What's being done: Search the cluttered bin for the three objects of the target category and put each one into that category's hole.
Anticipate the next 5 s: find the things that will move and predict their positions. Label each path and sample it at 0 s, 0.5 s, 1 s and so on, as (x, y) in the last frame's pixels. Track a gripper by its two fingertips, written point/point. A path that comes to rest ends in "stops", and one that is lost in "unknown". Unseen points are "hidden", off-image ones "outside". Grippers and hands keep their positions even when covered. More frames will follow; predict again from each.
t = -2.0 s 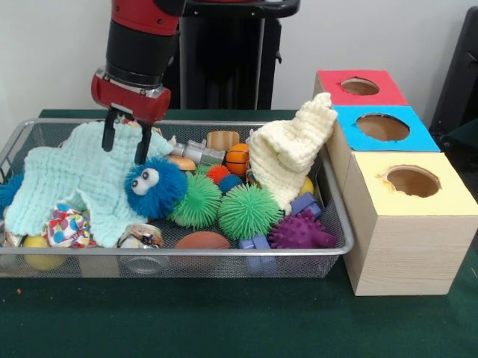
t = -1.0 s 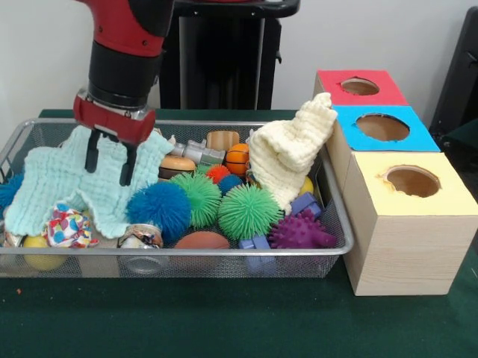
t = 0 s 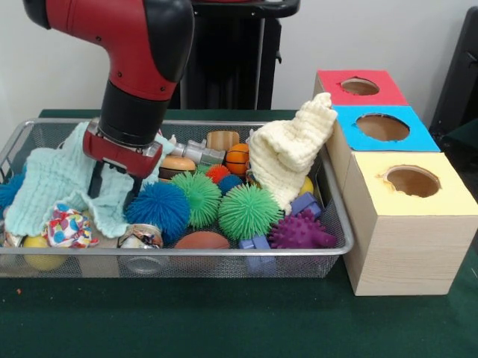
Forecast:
mint green cloth: (85, 177) (85, 176) (85, 175) (85, 175) (85, 175) (85, 178) (86, 180) (88, 178) (117, 160) (158, 149) (203, 160)
gripper: (118, 207)/(93, 197) (111, 166)/(111, 166) (108, 144)/(108, 144) (108, 144)/(95, 137) (109, 149)/(82, 135) (84, 173)/(59, 160) (74, 181)/(59, 173) (69, 172)/(69, 172) (108, 125)/(108, 125) (132, 107)/(132, 107) (186, 122)/(186, 122)

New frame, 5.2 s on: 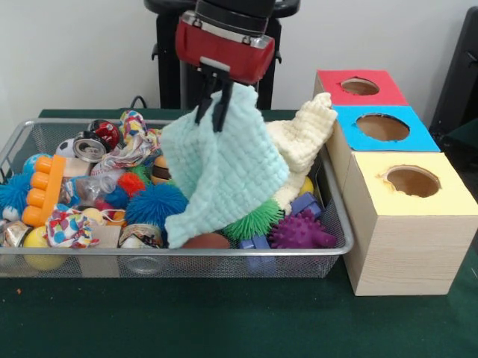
mint green cloth: (224, 163) (275, 171) (275, 180) (268, 190) (264, 194) stops
gripper: (210, 126)/(210, 126) (265, 138)/(265, 138) (259, 152)/(259, 152) (241, 161)/(239, 160) (241, 166)/(215, 156) (231, 146)/(205, 135) (219, 118)/(192, 105) (157, 136)/(131, 122) (103, 163)/(76, 148) (100, 184)/(76, 171) (120, 202)/(97, 190)

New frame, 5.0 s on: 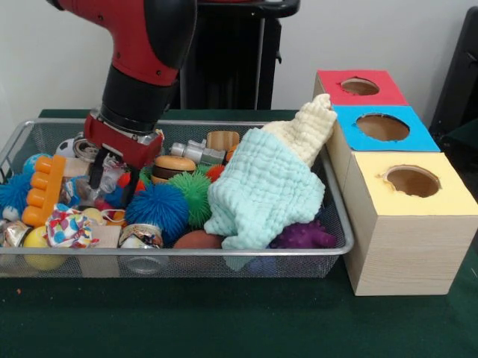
yellow plush duck: (89, 224) (89, 224) (88, 224) (86, 224) (85, 225) (89, 224) (107, 211) (106, 192) (93, 157) (127, 125) (189, 107)
gripper: (116, 200)/(93, 187) (119, 212)/(96, 200) (110, 219)/(86, 207) (105, 219)/(84, 209) (86, 222)/(86, 222) (92, 219)/(92, 219) (101, 191)/(101, 191) (92, 162)/(92, 162) (80, 117)/(80, 117) (116, 81)/(116, 81) (187, 71)/(187, 71)

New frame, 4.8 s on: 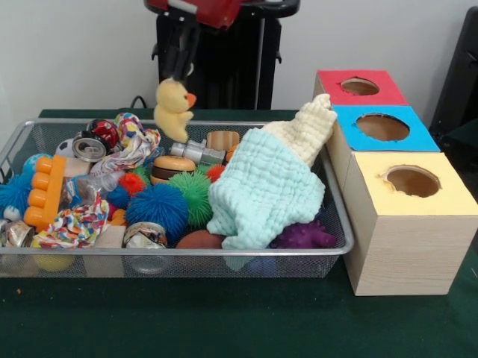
yellow plush duck: (174, 110) (226, 100) (266, 85) (280, 73) (298, 63) (329, 59) (342, 59) (337, 61) (328, 56) (324, 48) (338, 52)
gripper: (165, 73)/(165, 73) (225, 65)/(225, 65) (266, 52)/(266, 52) (276, 41)/(276, 41) (300, 31)/(300, 31) (337, 29)/(337, 29) (357, 35)/(357, 35) (347, 39)/(347, 39) (331, 28)/(331, 28) (332, 19)/(332, 19) (347, 21)/(347, 21)

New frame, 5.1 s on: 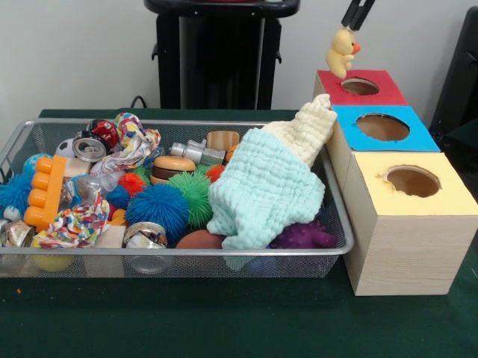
yellow plush duck: (341, 53) (352, 62) (357, 73) (328, 84) (294, 103) (280, 113) stops
gripper: (350, 22)/(350, 22) (361, 32)/(361, 32) (366, 42)/(366, 42) (374, 53)/(357, 44) (376, 54)/(354, 43) (375, 54)/(354, 43) (356, 55)/(336, 43) (327, 64)/(309, 53) (316, 78)/(297, 68) (312, 89)/(295, 77) (285, 87)/(269, 75)

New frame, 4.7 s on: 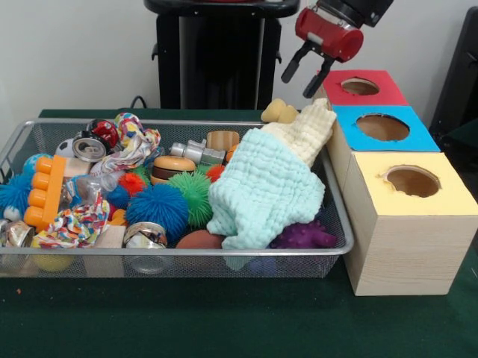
gripper: (301, 90)/(285, 78) (273, 84)/(258, 73) (257, 82)/(257, 82) (269, 84)/(269, 84) (280, 88)/(266, 78) (264, 95)/(253, 84) (263, 105)/(252, 94) (280, 102)/(269, 92) (277, 101)/(266, 92) (264, 102)/(255, 93) (266, 104)/(258, 95)

